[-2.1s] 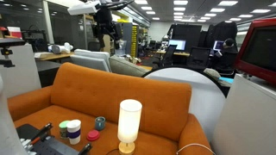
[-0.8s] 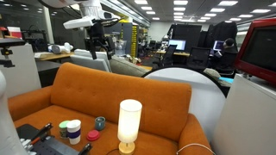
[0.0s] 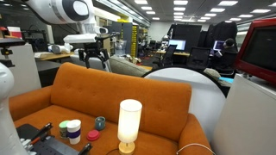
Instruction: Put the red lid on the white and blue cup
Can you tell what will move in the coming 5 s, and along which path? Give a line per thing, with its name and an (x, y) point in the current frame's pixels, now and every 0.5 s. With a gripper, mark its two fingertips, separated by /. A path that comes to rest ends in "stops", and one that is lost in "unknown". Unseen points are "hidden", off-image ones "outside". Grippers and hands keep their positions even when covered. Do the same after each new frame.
gripper: (105, 67)/(90, 68) (103, 74)/(88, 75) (101, 76)/(86, 76) (95, 93)/(81, 91) (96, 94)/(81, 92) (97, 96)/(83, 94) (99, 103)/(87, 101) (99, 102)/(87, 101) (100, 108)/(87, 107) (99, 113)/(88, 112) (99, 113)/(88, 112)

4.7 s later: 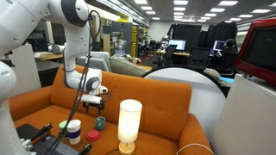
gripper: (100, 113)/(88, 112) (97, 115)/(86, 113) (94, 122)/(83, 120) (95, 123)/(83, 122) (95, 123)/(83, 121) (94, 121)/(83, 119) (96, 122)/(85, 121) (98, 129)/(88, 127) (98, 130)/(88, 128) (98, 131)/(88, 129) (98, 132)/(88, 130)

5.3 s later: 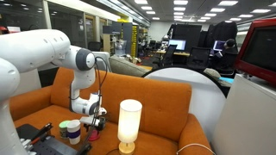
red lid: (93, 135) (93, 135) (93, 135) (94, 134) (94, 132) (94, 130) (97, 124) (92, 118) (86, 112) (79, 114) (77, 117)
gripper: (98, 133)/(88, 131) (99, 134)/(89, 132) (99, 135)/(90, 133) (99, 134)/(91, 132) (100, 131)/(91, 129) (101, 129)/(92, 127) (102, 123)/(93, 121) (98, 115)/(89, 113) (91, 111)/(82, 110) (85, 113)/(74, 112) (81, 118)/(70, 118)

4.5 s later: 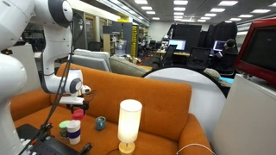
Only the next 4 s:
red lid: (78, 115) (76, 118) (75, 121) (74, 122) stops
gripper: (85, 113)/(74, 113) (81, 118)/(70, 118) (81, 120)/(69, 120) (81, 120)/(70, 120) (80, 121)/(69, 121) (80, 121)/(69, 121) (81, 120)/(69, 120) (82, 118)/(69, 118) (75, 114)/(62, 114)

